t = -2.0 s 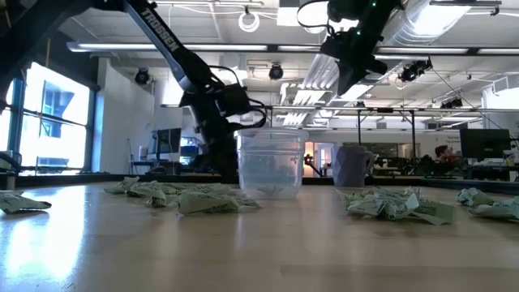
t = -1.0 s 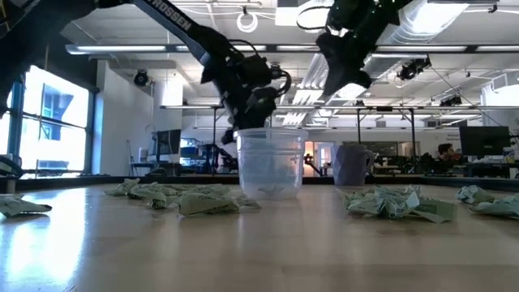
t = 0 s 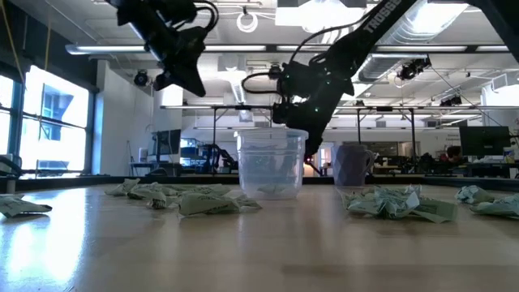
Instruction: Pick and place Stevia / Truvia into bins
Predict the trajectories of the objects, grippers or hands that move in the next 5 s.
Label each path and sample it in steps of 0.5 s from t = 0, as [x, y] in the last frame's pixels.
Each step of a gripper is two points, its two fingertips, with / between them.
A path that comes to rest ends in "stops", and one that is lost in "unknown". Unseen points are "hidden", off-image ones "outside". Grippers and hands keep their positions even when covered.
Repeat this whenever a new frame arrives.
green sweetener packet: [271, 189] [271, 189] [271, 189] [270, 176] [264, 108] [271, 189] stops
green sweetener packet: [174, 187] [174, 187] [174, 187] [174, 187] [174, 187] [174, 187] [174, 187] [174, 187] [180, 175] [186, 162] [199, 146]
robot's left gripper: [203, 96]/[205, 93] [189, 105]/[192, 103] [189, 105]/[192, 102] [186, 91]/[188, 88] [168, 72]/[169, 69] [155, 89]/[157, 85] [161, 133]/[173, 129] [167, 175]/[180, 172] [161, 191]/[173, 190] [164, 190]/[166, 190] [196, 140]/[197, 139]
robot's right gripper: [283, 174]/[285, 175] [277, 183]/[280, 182] [281, 197]/[283, 196] [287, 187]/[288, 187] [273, 104]/[273, 104] [275, 116]/[279, 119] [313, 118]/[321, 119] [314, 124]/[321, 124] [312, 124]/[320, 125] [305, 112]/[314, 111] [331, 74]/[343, 74]

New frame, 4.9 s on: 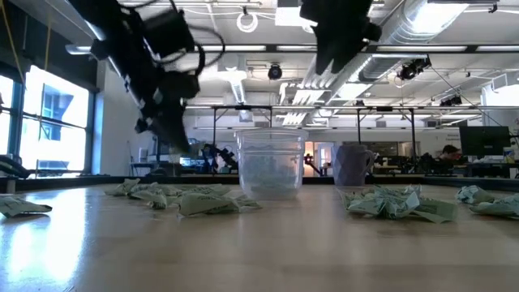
green sweetener packet: [191, 150] [246, 117] [279, 123] [274, 182] stops
green sweetener packet: [211, 189] [211, 189] [211, 189] [211, 189] [211, 189] [211, 189] [205, 187] [209, 186] [254, 137] [281, 141] [282, 174]
robot's left gripper: [190, 150]/[191, 149] [242, 90]/[244, 88] [274, 130]/[276, 128] [227, 135]/[243, 127] [212, 130]/[215, 129] [213, 166]/[211, 165] [211, 191]/[209, 192] [215, 187]/[215, 188] [252, 135]/[253, 135] [284, 130]/[290, 128] [231, 110]/[239, 104]
robot's right gripper: [322, 75]/[335, 75] [410, 100]/[409, 90] [434, 94]/[438, 88] [411, 90]/[416, 85] [396, 99]/[405, 96] [386, 105]/[399, 103] [386, 106]/[399, 104] [387, 106]/[399, 104] [389, 105]/[396, 103] [397, 94]/[401, 94] [401, 134]/[394, 135]

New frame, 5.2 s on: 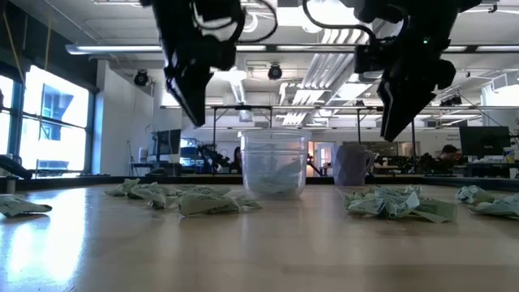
green sweetener packet: [187, 191] [187, 191] [198, 178] [210, 166] [246, 123] [277, 159] [277, 172] stops
green sweetener packet: [391, 193] [391, 193] [391, 193] [391, 193] [391, 193] [391, 193] [391, 193] [391, 193] [391, 191] [335, 130] [283, 138]
robot's left gripper: [199, 127]/[202, 125] [199, 175]/[196, 175] [187, 188]/[183, 189] [196, 188]/[197, 188] [249, 102]/[249, 101] [271, 152]/[274, 151] [248, 86]/[256, 77] [204, 117]/[208, 116] [202, 121]/[207, 118] [176, 123]/[184, 117] [125, 157]/[138, 150]
robot's right gripper: [388, 140]/[384, 139] [388, 142]/[383, 139] [382, 140]/[381, 137] [383, 140]/[384, 137] [399, 117]/[401, 113] [438, 109]/[434, 106] [397, 150]/[390, 149] [397, 194]/[386, 188] [392, 196]/[390, 195] [328, 126]/[328, 126] [277, 130]/[277, 132]

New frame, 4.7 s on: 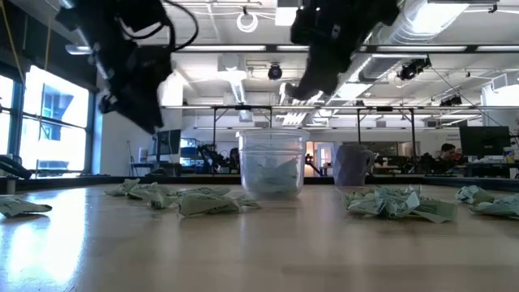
green sweetener packet: [298, 92] [272, 169] stops
green sweetener packet: [122, 188] [122, 188] [140, 170] [157, 152] [229, 113] [268, 142] [277, 162] stops
green sweetener packet: [408, 193] [408, 193] [408, 193] [408, 193] [408, 193] [408, 193] [408, 193] [406, 194] [379, 189] [334, 180] [289, 171]
robot's left gripper: [154, 133]/[164, 126] [124, 157]/[139, 151] [112, 191]/[137, 186] [131, 188]/[133, 188] [252, 94]/[254, 92] [270, 132]/[281, 123] [224, 94]/[239, 79] [183, 93]/[193, 86] [148, 107]/[156, 102] [141, 142]/[149, 134] [147, 145]/[153, 139]
robot's right gripper: [297, 98]/[297, 98] [280, 122]/[279, 128] [317, 121]/[318, 123] [341, 123]/[341, 124] [391, 114]/[395, 119] [426, 127]/[412, 130] [430, 174]/[401, 170] [419, 201]/[397, 199] [408, 199]/[403, 199] [333, 130]/[333, 130] [274, 115]/[274, 120]

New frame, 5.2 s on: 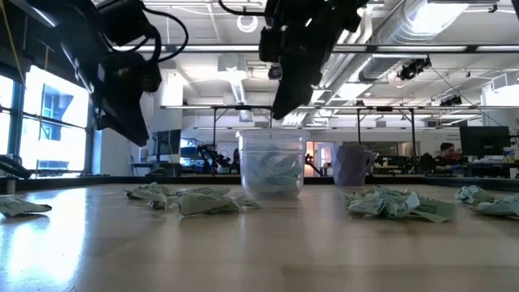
green sweetener packet: [157, 189] [157, 189] [161, 188] [192, 155] [247, 114] [273, 136] [273, 165] [273, 170] stops
green sweetener packet: [474, 195] [474, 195] [474, 195] [474, 195] [474, 195] [474, 195] [474, 195] [474, 195] [463, 194] [380, 143] [296, 101]
robot's left gripper: [146, 143]/[149, 137] [156, 165]/[154, 163] [161, 189]/[156, 191] [180, 178]/[179, 178] [254, 106]/[255, 105] [275, 142]/[277, 139] [254, 120]/[258, 112] [222, 65]/[225, 51] [200, 76]/[202, 64] [187, 95]/[190, 89] [173, 125]/[178, 117]
robot's right gripper: [275, 111]/[275, 118] [327, 109]/[324, 111] [341, 106]/[338, 108] [375, 96]/[367, 95] [439, 118]/[436, 123] [447, 125]/[441, 129] [454, 129]/[428, 133] [501, 198]/[438, 192] [473, 206]/[449, 205] [400, 146]/[400, 146] [280, 105]/[280, 107]

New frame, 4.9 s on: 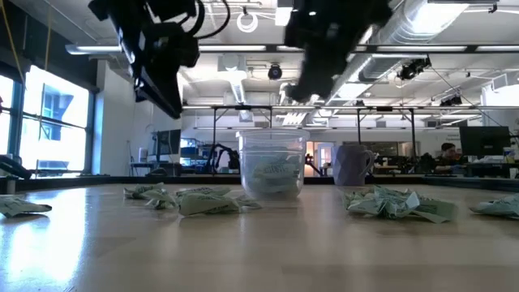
green sweetener packet: [298, 92] [284, 136] [276, 161] stops
green sweetener packet: [144, 191] [144, 191] [144, 191] [143, 191] [139, 191] [204, 138] [260, 107] [274, 151] stops
robot's left gripper: [178, 118]/[182, 112] [148, 135]/[150, 129] [140, 161]/[130, 161] [152, 183]/[122, 190] [122, 202]/[117, 203] [158, 128]/[156, 127] [259, 121]/[260, 120] [207, 110]/[213, 97] [171, 157]/[154, 158] [170, 187]/[153, 189] [154, 196]/[152, 196]
robot's right gripper: [294, 100]/[294, 100] [278, 117]/[277, 126] [344, 114]/[336, 118] [377, 124]/[362, 127] [404, 133]/[384, 136] [416, 108]/[407, 119] [425, 94]/[416, 104] [446, 94]/[432, 102] [435, 92]/[426, 100] [422, 100]/[421, 107] [406, 105]/[410, 112]

